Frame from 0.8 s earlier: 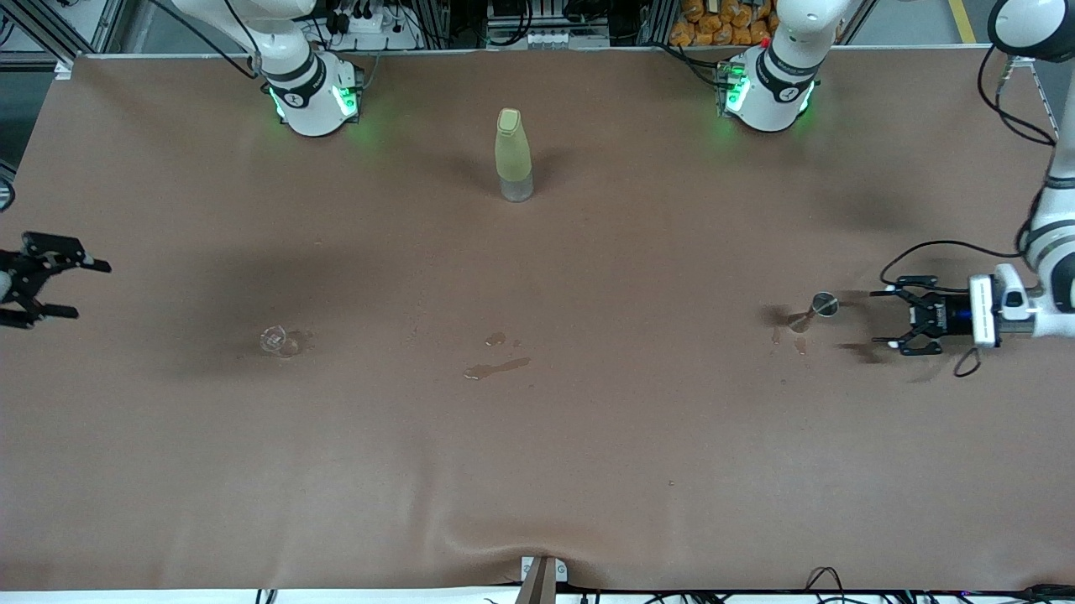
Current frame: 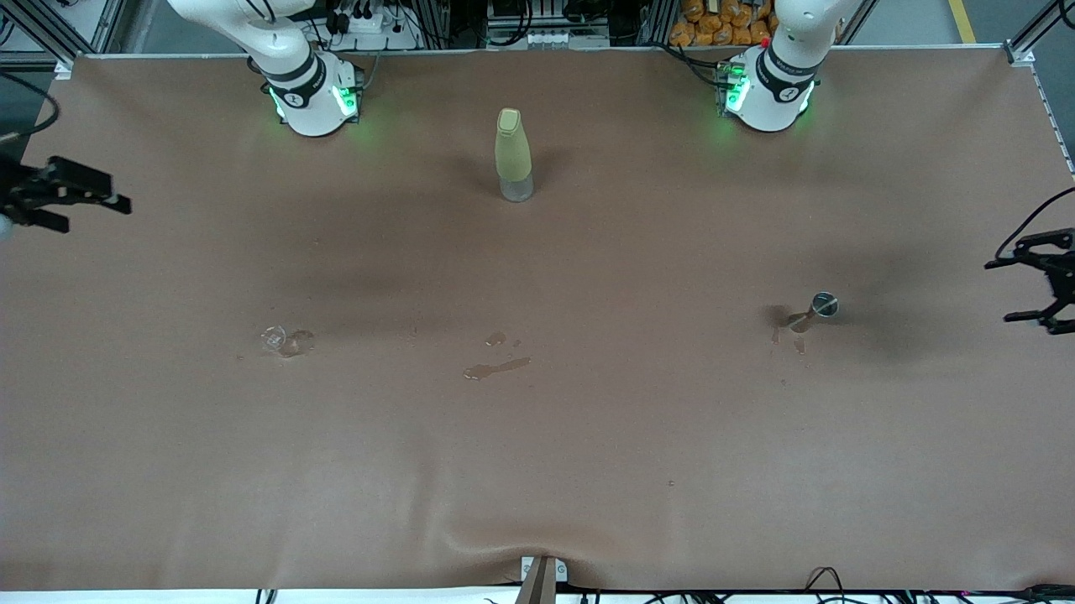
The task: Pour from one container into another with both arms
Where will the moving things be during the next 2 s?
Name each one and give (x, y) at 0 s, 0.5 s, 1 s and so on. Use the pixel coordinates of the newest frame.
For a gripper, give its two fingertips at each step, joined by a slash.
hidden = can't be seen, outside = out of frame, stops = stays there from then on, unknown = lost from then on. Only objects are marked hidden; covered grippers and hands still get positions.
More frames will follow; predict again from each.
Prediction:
robot's left gripper: (986, 269)/(1005, 317) (1012, 253)/(1052, 295) (1002, 238)/(1068, 267) (981, 231)/(1054, 238) (929, 223)/(1000, 226)
robot's right gripper: (72, 226)/(129, 209) (87, 211)/(153, 200) (50, 212)/(120, 205) (36, 216)/(106, 211) (40, 211)/(111, 207)

